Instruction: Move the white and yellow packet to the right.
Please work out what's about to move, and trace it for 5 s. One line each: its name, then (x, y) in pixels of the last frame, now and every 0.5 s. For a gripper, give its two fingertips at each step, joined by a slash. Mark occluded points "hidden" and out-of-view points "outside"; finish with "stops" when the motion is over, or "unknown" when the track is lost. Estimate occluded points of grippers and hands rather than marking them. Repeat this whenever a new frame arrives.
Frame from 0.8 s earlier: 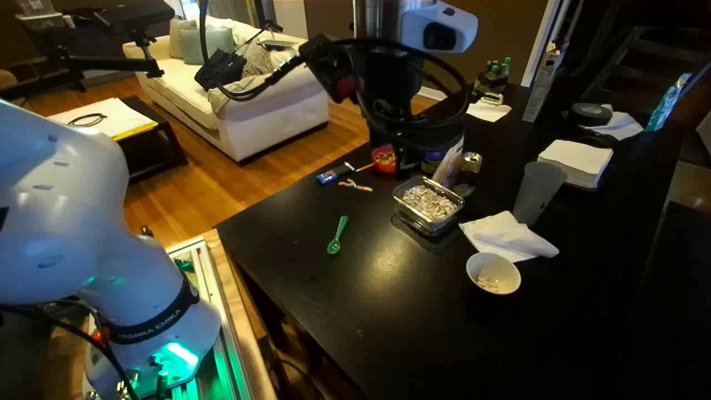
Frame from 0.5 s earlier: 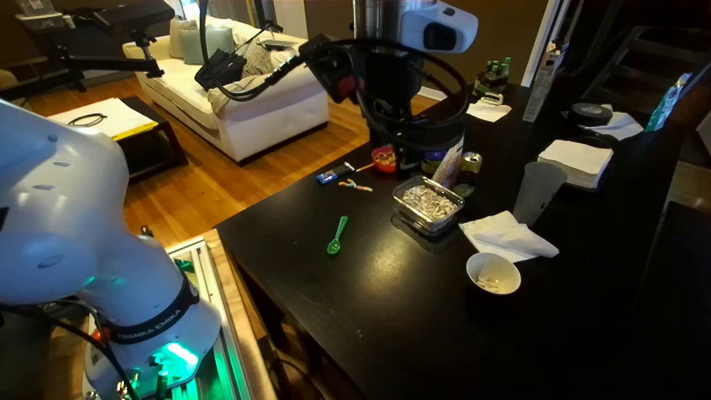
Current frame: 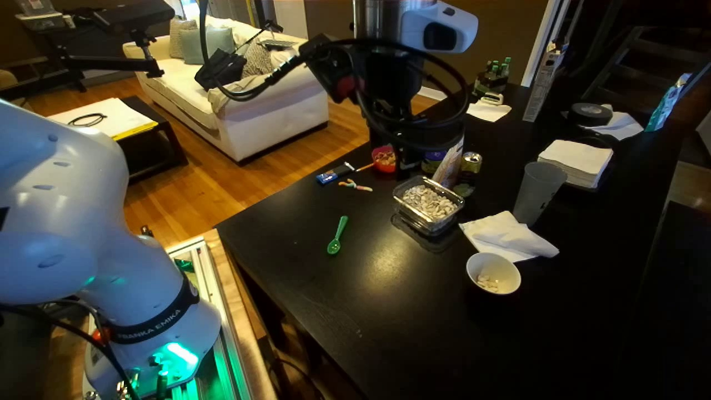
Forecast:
white and yellow packet: (448, 168) (448, 168) (448, 168) (448, 168) (448, 168) (448, 168) (448, 168) (448, 168) (448, 168) (447, 164) (460, 127)
gripper: (403, 179)/(380, 150) (395, 175)/(373, 147) (395, 155)/(376, 127) (409, 129)/(390, 106) (411, 123)/(390, 101) (416, 114)/(394, 93) (448, 120)/(421, 104) (467, 142)/(441, 128) (460, 152)/(443, 143) (450, 145)/(446, 144) (457, 107)/(457, 107)

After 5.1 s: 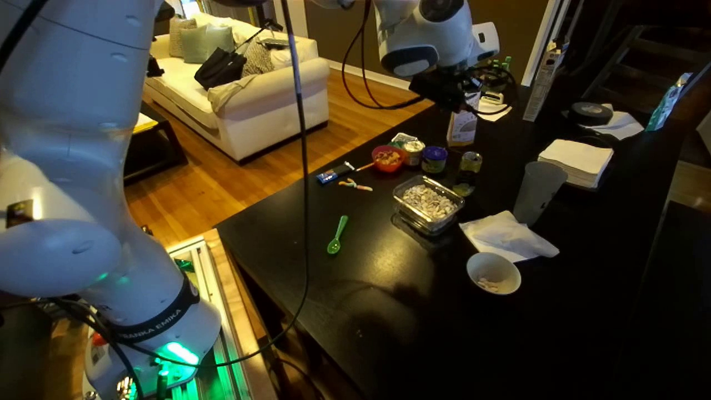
white and yellow packet: (464, 114) (493, 119) (506, 124) (519, 124) (560, 130) (590, 161) (609, 200) (626, 228) (613, 248) (607, 252) (601, 257)
gripper: (463, 93)/(463, 93) (486, 93)/(485, 93) (496, 96)/(495, 96) (503, 99)/(503, 99) (554, 99)/(554, 98) (575, 122)/(574, 121) (600, 159)/(600, 158) (622, 188)/(622, 188) (615, 212)/(615, 212) (606, 229)/(606, 229) (609, 211)/(607, 202)

